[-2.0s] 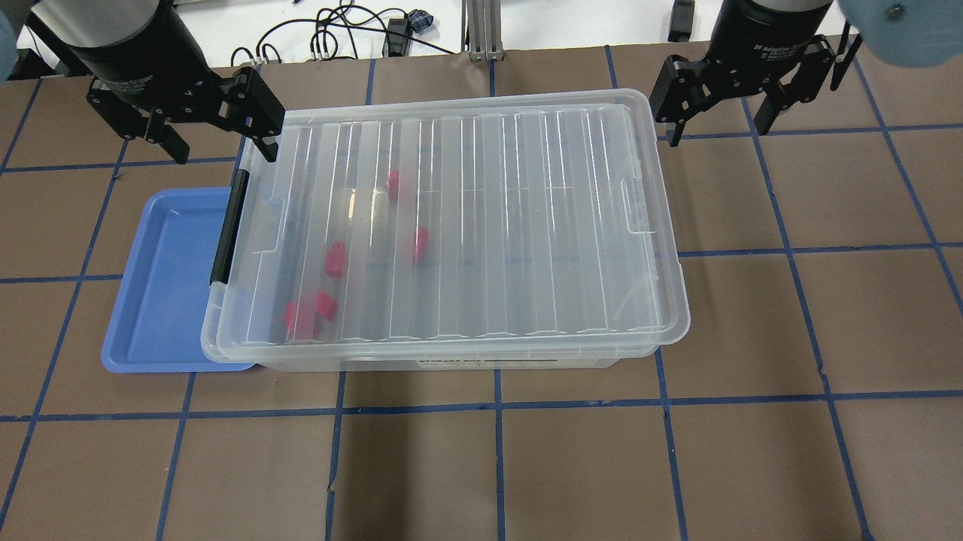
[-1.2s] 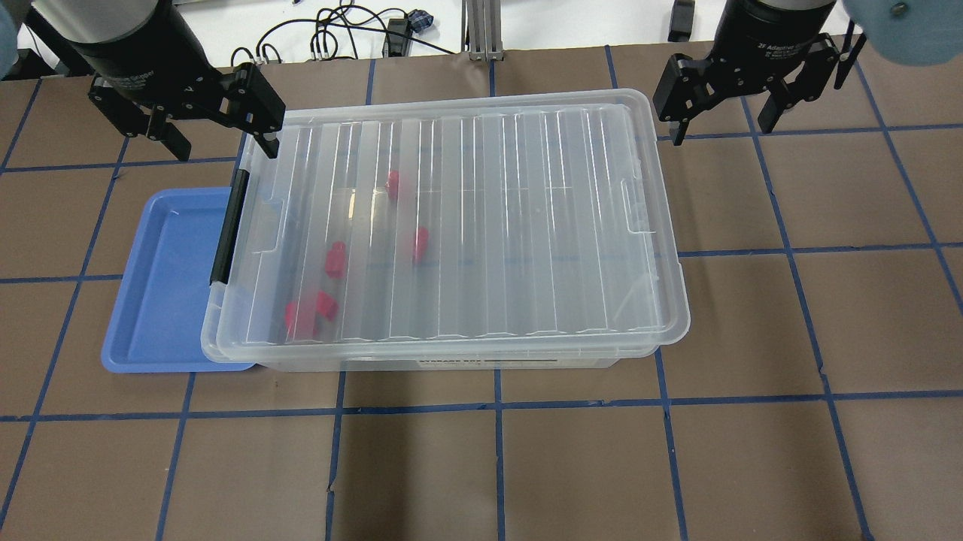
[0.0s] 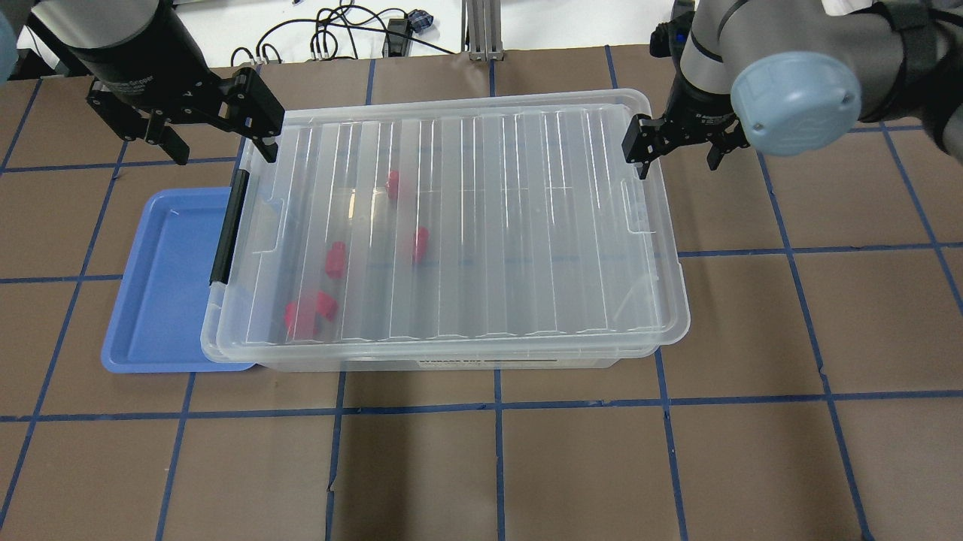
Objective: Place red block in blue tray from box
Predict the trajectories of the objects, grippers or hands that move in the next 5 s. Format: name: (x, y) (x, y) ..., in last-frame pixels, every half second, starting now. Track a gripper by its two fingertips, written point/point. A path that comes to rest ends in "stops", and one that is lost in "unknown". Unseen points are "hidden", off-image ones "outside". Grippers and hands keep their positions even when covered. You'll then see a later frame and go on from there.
clear plastic box lid: (447, 222) (448, 222) (459, 222) (511, 220) (554, 218) (584, 216) (594, 215) stops
robot's left gripper: (190, 158)/(271, 155) (191, 159)/(272, 155) (192, 159)/(273, 156) (192, 159)/(273, 156) (192, 159)/(272, 156) (191, 160)/(272, 156) (197, 161)/(277, 158) (229, 188)/(300, 186) (265, 214)/(328, 210) (285, 232)/(343, 226) (297, 240)/(351, 234)
robot's right gripper: (644, 172)/(709, 164) (641, 184)/(703, 176) (663, 187)/(727, 175) (712, 181)/(779, 167) (760, 177)/(830, 164) (788, 177)/(860, 168) (792, 177)/(865, 168) (789, 164)/(863, 154) (701, 116)/(776, 102) (669, 124)/(746, 118) (678, 135)/(758, 129)

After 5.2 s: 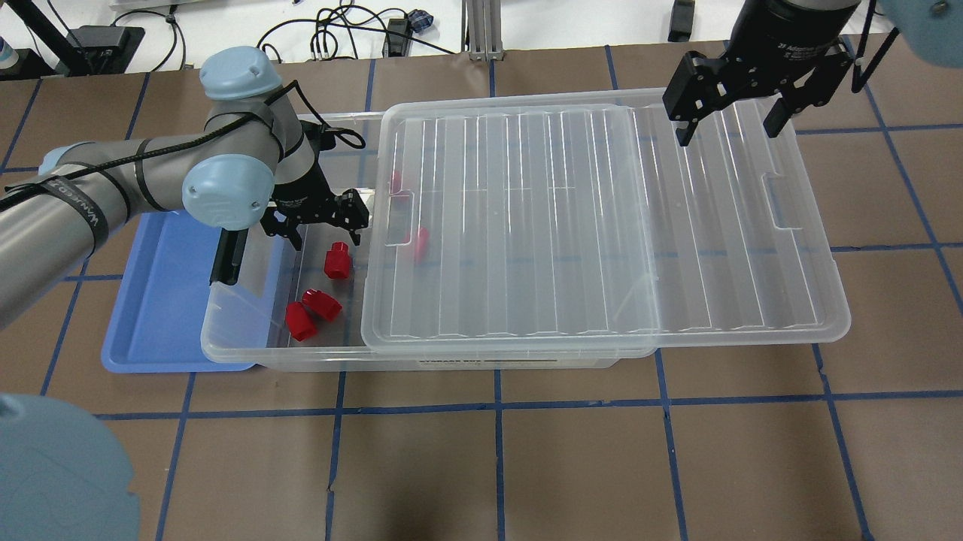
clear plastic box lid: (594, 215) (594, 215) (594, 215) (594, 215) (594, 215) (594, 215) (594, 215) (594, 215) (573, 216) (526, 219) (472, 222)
red block: (337, 260) (337, 260) (337, 260) (327, 238) (319, 209) (229, 201) (155, 201) (177, 229) (194, 248) (203, 256) (206, 258)
robot's left gripper: (302, 245)/(356, 240) (312, 264)/(362, 259) (324, 270)/(356, 267) (322, 247)/(342, 245) (312, 210)/(333, 206) (212, 189)/(234, 183) (149, 209)/(169, 206) (183, 246)/(201, 245) (176, 248)/(204, 248) (133, 213)/(186, 214) (159, 166)/(221, 169)
robot's right gripper: (683, 139)/(764, 132) (687, 159)/(769, 151) (688, 160)/(770, 152) (690, 161)/(771, 154) (703, 157)/(785, 149) (834, 143)/(914, 132) (874, 181)/(944, 167) (838, 215)/(903, 206) (816, 216)/(882, 214) (755, 213)/(821, 212) (696, 216)/(761, 211)

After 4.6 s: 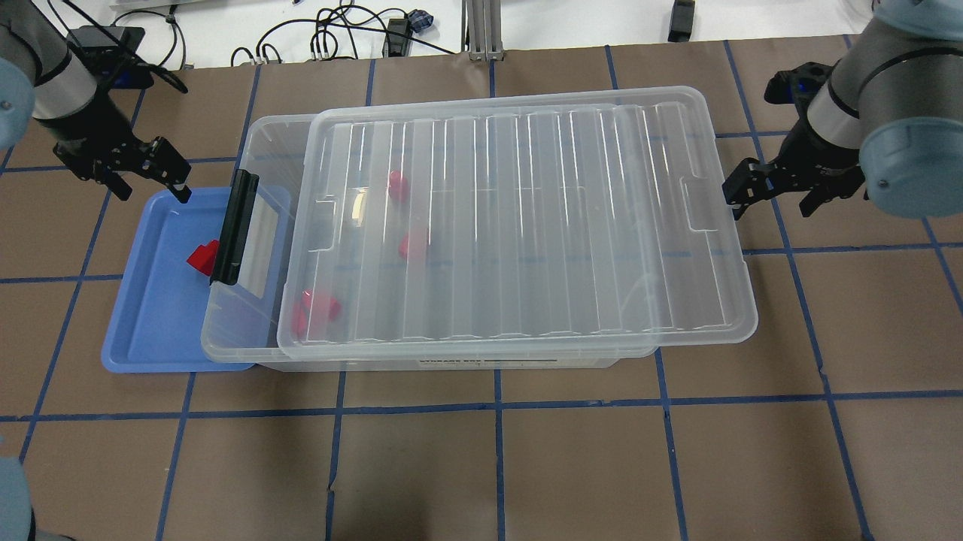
clear plastic box lid: (512, 219) (461, 223) (450, 224) stops
robot's left gripper: (132, 196)/(187, 198) (172, 160)/(237, 163) (232, 157)/(301, 156) (243, 163)/(317, 162) (227, 162)/(305, 160) stops
robot's right gripper: (734, 213)/(800, 210) (685, 217)/(750, 211) (679, 211)/(744, 205) (696, 156)/(769, 148) (654, 121)/(733, 116) (643, 121)/(722, 116) stops

